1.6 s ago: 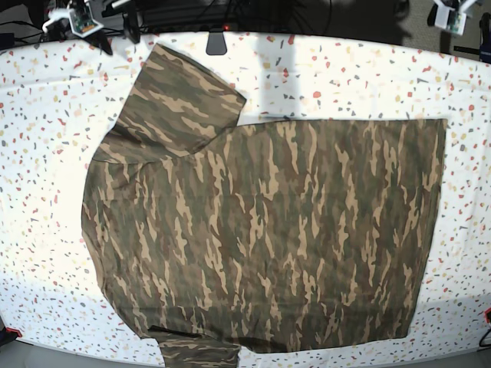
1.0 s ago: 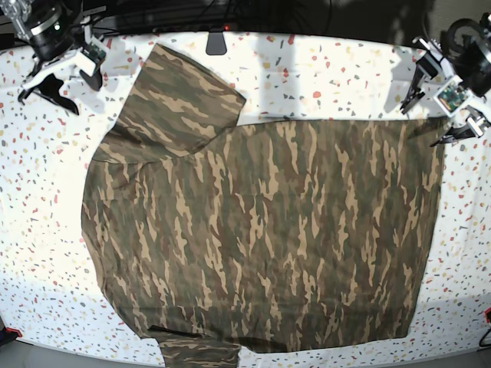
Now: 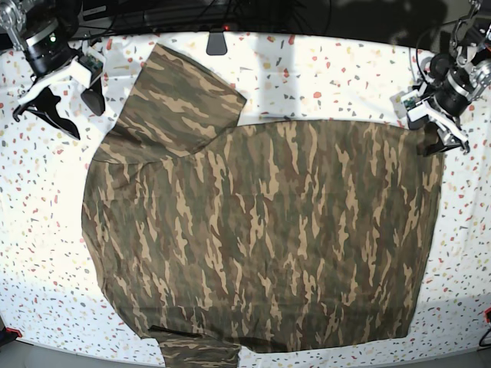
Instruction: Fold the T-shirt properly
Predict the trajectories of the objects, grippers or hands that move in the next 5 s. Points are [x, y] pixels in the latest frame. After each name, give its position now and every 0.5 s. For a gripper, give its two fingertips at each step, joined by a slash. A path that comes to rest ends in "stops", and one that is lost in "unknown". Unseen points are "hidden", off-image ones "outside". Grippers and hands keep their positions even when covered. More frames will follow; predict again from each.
robot's left gripper: [420, 133]/[411, 108] [424, 127]/[417, 105] [470, 121]/[465, 99] [445, 121]/[440, 94] [435, 131]/[428, 105] [433, 134]/[425, 109] [435, 141]/[428, 122] [433, 136]/[429, 125] [453, 173]/[452, 171] [446, 170]/[438, 158] [429, 206]/[409, 188]

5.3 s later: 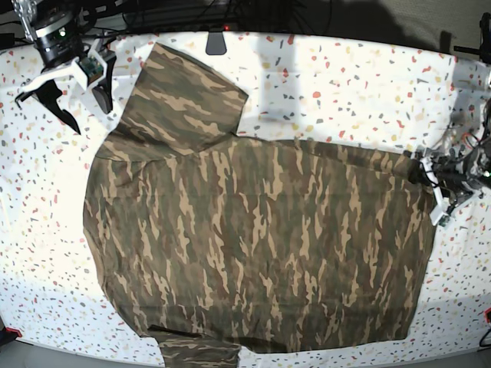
robot's left gripper: [434, 190]/[414, 179] [436, 188]/[421, 181] [427, 184]/[426, 184] [432, 205]/[417, 194] [439, 185]/[421, 178] [427, 175]/[426, 175] [427, 184]/[426, 184] [426, 185]/[425, 185] [426, 185]/[425, 185] [426, 185]/[425, 185] [432, 212]/[431, 211]
robot's right gripper: [117, 105]/[92, 126] [115, 104]/[90, 126] [115, 104]/[90, 126] [115, 104]/[90, 126] [115, 104]/[90, 126] [115, 104]/[90, 126] [148, 86]/[128, 112] [199, 37]/[186, 64] [178, 52]/[165, 77] [171, 67]/[171, 68] [175, 101]/[174, 101]

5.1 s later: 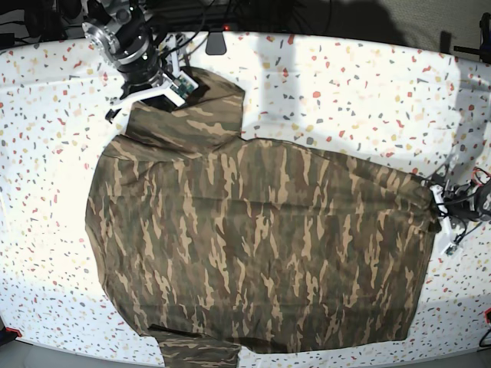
camouflage T-shirt: [245, 232] [246, 230] [247, 229] [247, 228] [247, 228] [248, 228] [248, 230] [248, 234] [249, 250] [250, 259] [251, 265]
robot's left gripper: [433, 208]/[433, 208] [437, 199]/[429, 195] [433, 203]/[425, 199] [440, 195]/[425, 185] [442, 201]/[427, 191] [441, 195]/[426, 189] [433, 186]/[431, 185] [431, 190]/[430, 190] [439, 223]/[439, 223] [425, 235]/[424, 234] [437, 250]/[437, 250]
robot's right gripper: [176, 105]/[175, 105] [176, 104]/[176, 105] [175, 104]/[175, 104] [174, 104]/[174, 104] [174, 104]/[174, 104] [174, 101]/[174, 102] [174, 101]/[174, 102] [169, 117]/[169, 117] [173, 175]/[173, 175] [161, 239]/[161, 239] [150, 278]/[150, 278]

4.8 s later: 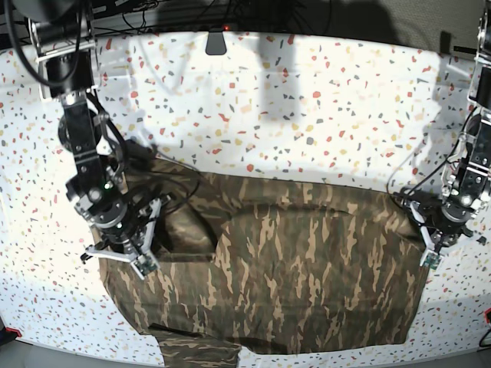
camouflage T-shirt: [251, 263] [251, 268] [252, 270] [252, 270] [252, 272] [253, 272] [253, 272] [254, 271] [255, 272] [249, 270] [244, 268]
robot's left gripper: [431, 245]/[430, 244] [442, 244]/[441, 244] [425, 250]/[424, 250] [413, 246]/[413, 246] [415, 245]/[415, 245] [416, 260]/[415, 260] [421, 264]/[414, 260] [432, 265]/[416, 258] [408, 264]/[391, 258] [392, 222]/[375, 215] [391, 223]/[375, 217]
robot's right gripper: [154, 258]/[153, 258] [142, 291]/[142, 292] [150, 271]/[150, 271] [184, 301]/[184, 302] [157, 311]/[156, 312] [156, 302]/[156, 303] [155, 298]/[143, 317] [149, 317]/[129, 327] [211, 248]/[194, 262] [134, 248]/[116, 258] [109, 262]/[90, 270]

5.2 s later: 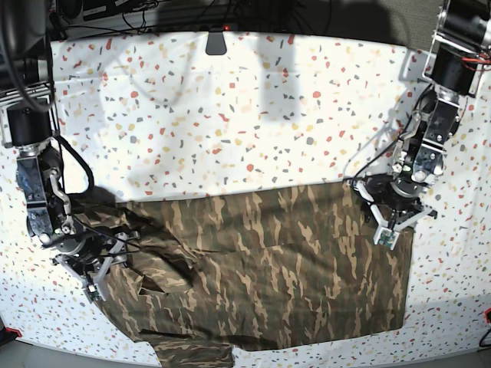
camouflage T-shirt: [243, 268] [242, 267] [239, 264] [229, 252] [229, 251] [228, 251] [228, 251] [227, 245] [227, 238] stops
robot's left gripper: [385, 226]/[369, 220] [370, 220]/[353, 215] [386, 190]/[370, 189] [394, 175]/[379, 174] [395, 171]/[379, 168] [373, 213]/[357, 212] [365, 195]/[350, 193] [373, 169]/[359, 168] [374, 142]/[358, 140] [382, 202]/[364, 196] [380, 197]/[364, 193]
robot's right gripper: [136, 267]/[117, 275] [134, 244]/[116, 249] [156, 205]/[139, 213] [147, 157]/[129, 166] [161, 147]/[140, 155] [138, 222]/[118, 226] [146, 190]/[128, 194] [151, 159]/[133, 165] [154, 145]/[135, 152] stops

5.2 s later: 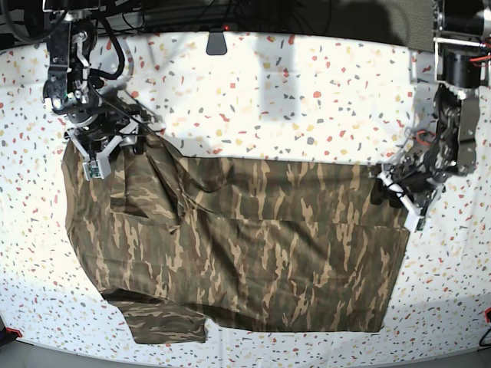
camouflage T-shirt: [226, 237] [225, 233] [225, 233] [225, 233] [225, 233] [225, 233] [227, 231] [230, 229] [234, 223] [237, 218] [239, 215]
robot's left gripper: [383, 183]/[368, 179] [388, 158]/[373, 153] [388, 174]/[371, 167] [376, 198]/[360, 192] [366, 191]/[350, 186] [363, 182]/[347, 178] [362, 164]/[347, 159] [366, 154]/[350, 148] [372, 134]/[355, 125] [381, 116]/[364, 107] [400, 144]/[386, 129]
robot's right gripper: [156, 147]/[137, 154] [156, 146]/[137, 153] [156, 147]/[137, 155] [163, 149]/[144, 157] [164, 149]/[144, 157] [164, 149]/[144, 157] [164, 148]/[145, 155] [164, 153]/[144, 162] [164, 153]/[144, 162] [164, 131]/[145, 140] [152, 140]/[131, 149]

